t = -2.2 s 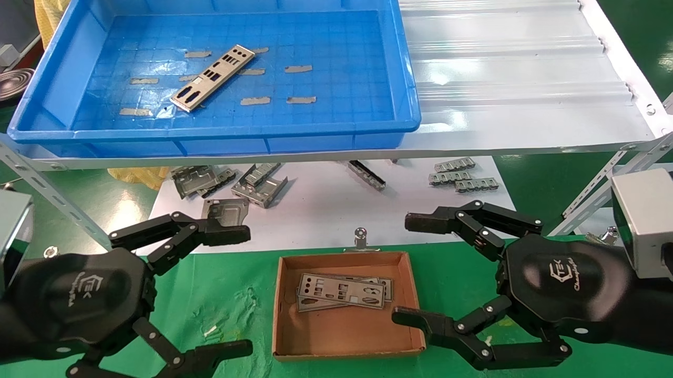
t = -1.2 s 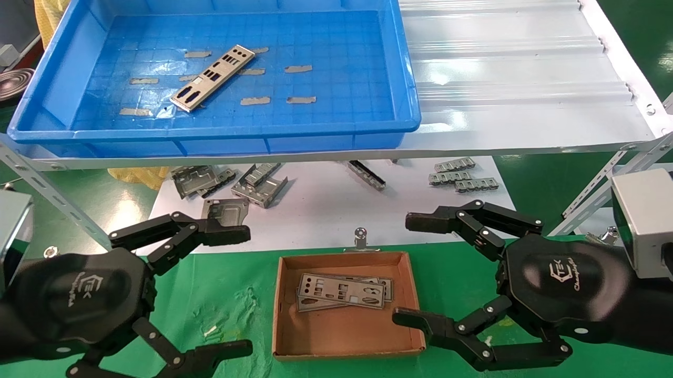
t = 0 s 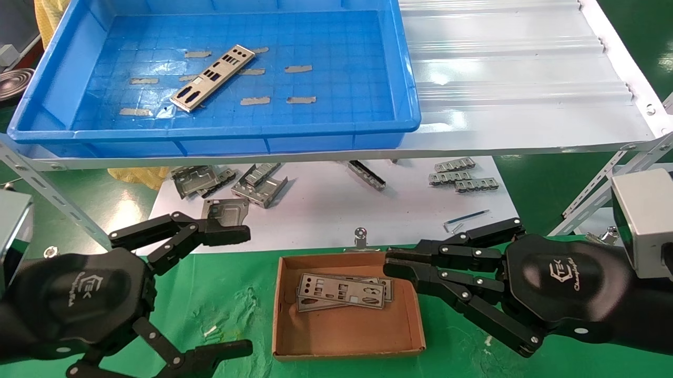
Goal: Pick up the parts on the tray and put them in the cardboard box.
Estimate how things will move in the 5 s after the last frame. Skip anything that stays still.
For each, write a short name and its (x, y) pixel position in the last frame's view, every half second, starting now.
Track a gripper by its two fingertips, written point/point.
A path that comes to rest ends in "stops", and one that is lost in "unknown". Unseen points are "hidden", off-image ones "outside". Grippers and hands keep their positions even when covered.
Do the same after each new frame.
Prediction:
perforated metal plate: (212, 78) (212, 78) (212, 78) (212, 78) (212, 78) (214, 79) (216, 81) (213, 73) (209, 51) (215, 45) (222, 59)
perforated metal plate: (212, 79) (212, 79) (212, 79) (212, 79) (212, 79) (214, 80) (216, 82) (213, 74) (209, 52) (215, 46) (222, 60)
robot's left gripper: (244, 330)/(243, 241) (255, 135)/(232, 85) (260, 51)/(227, 22) (254, 75)/(224, 46) (255, 81)/(225, 53) (255, 79)/(229, 56) (250, 74)/(234, 62) (246, 64)/(234, 54) (243, 32)/(230, 22) (246, 26)/(233, 16) (254, 45)/(241, 37)
robot's right gripper: (385, 272)/(387, 254) (385, 265)/(386, 260) (385, 265)/(386, 260) (385, 265)/(386, 260) (385, 268)/(386, 257) (387, 285)/(391, 242) (396, 310)/(402, 226) (402, 321)/(408, 220) stops

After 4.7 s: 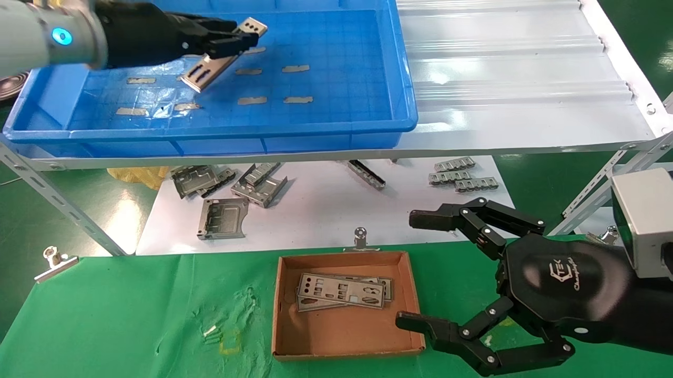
perforated metal plate: (223, 55) (222, 62) (220, 62) (219, 62) (218, 62) (222, 68) (217, 35) (235, 56) (276, 164) (327, 262) (346, 286)
robot's left gripper: (252, 36)/(239, 27) (252, 47)/(238, 39) (247, 41)/(226, 31) (246, 38)/(216, 24) (255, 46)/(228, 34) (259, 51)/(244, 43) (254, 15)/(240, 7) (274, 17)/(262, 5) (306, 145)/(302, 126) (359, 265)/(356, 246) (372, 295)/(371, 277)

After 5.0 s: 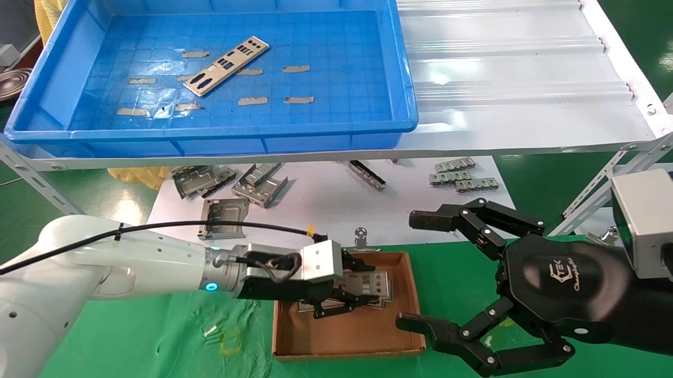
perforated metal plate: (346, 286) (341, 299) stops
robot's left gripper: (372, 295)/(371, 277) (371, 297)/(369, 271) (372, 300)/(362, 259) (358, 290)/(346, 242) (328, 272)/(315, 222) (293, 271)/(282, 213) (259, 303)/(253, 227) (239, 347)/(240, 251) (241, 340)/(242, 248) stops

